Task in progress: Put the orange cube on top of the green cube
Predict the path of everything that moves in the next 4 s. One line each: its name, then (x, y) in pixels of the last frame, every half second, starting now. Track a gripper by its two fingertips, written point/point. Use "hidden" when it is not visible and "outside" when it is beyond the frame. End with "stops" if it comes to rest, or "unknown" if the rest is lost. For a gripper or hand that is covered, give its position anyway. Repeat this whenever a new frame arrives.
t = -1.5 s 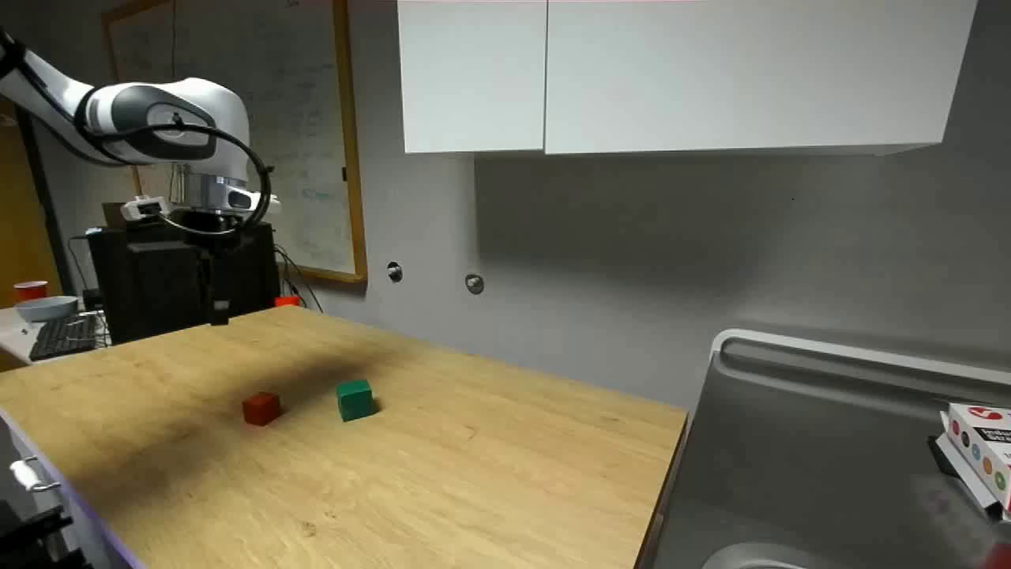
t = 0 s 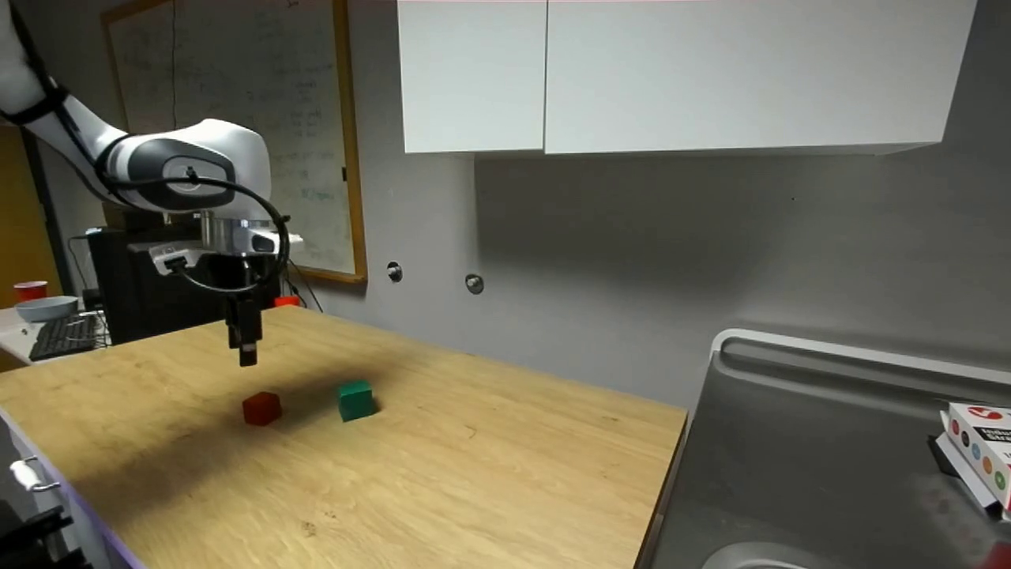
orange cube: (262, 409) (262, 409) (263, 409) (271, 405) (294, 384) (319, 366) (331, 370) (341, 374) (349, 378)
gripper: (248, 364)/(237, 347) (256, 406)/(243, 382) (263, 428)/(249, 408) (271, 420)/(262, 408) (295, 399)/(285, 389) (321, 381)/(312, 370) (335, 376)/(326, 366) (342, 386)/(333, 375) (353, 389)/(341, 375)

